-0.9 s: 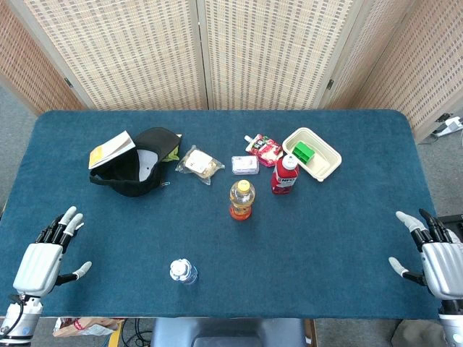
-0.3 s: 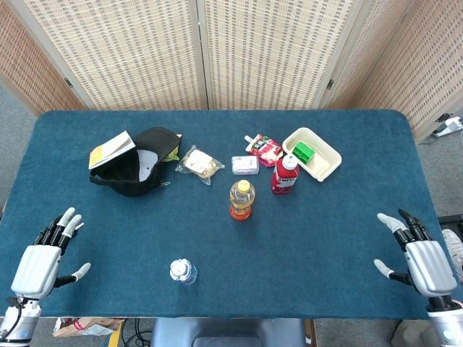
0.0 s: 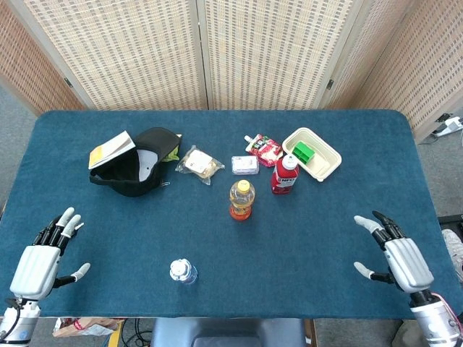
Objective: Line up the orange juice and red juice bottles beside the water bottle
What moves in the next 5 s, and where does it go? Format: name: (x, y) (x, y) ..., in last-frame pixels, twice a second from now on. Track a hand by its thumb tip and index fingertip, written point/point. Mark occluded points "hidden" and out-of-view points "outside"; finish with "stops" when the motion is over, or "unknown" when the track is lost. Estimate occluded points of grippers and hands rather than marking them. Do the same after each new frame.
orange juice bottle with yellow cap: (242, 200) (242, 200) (242, 200) (242, 200) (242, 200) (240, 206) (241, 237) (239, 264) (235, 270) stops
right robot hand: (355, 263)/(355, 217) (318, 260)/(319, 210) (287, 239)/(290, 188) (258, 227)/(261, 178) (238, 221)/(241, 173) (235, 217)/(233, 187) (238, 248)/(229, 224) (238, 276)/(224, 254) (235, 282)/(220, 261) (234, 282)/(218, 256) (241, 285)/(220, 235)

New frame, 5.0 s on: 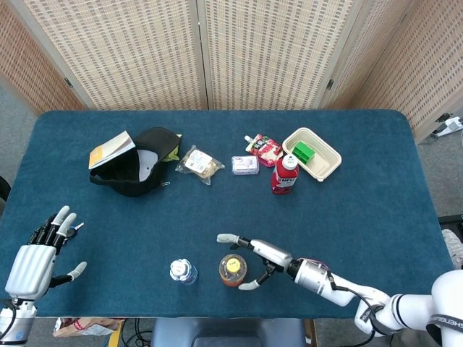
red juice bottle with white cap: (284, 175) (284, 175) (284, 175) (284, 175) (284, 175) (284, 177) (284, 184) (286, 216) (283, 244) (282, 263) (282, 265)
right robot hand: (239, 287)/(218, 238) (263, 250)/(251, 201) (292, 211)/(299, 156) (296, 193)/(309, 143) (286, 187)/(300, 142) (281, 185)/(289, 153) (279, 192)/(282, 166) (285, 227)/(280, 199) (283, 256)/(273, 228) (283, 277)/(270, 248) (286, 278)/(271, 237)

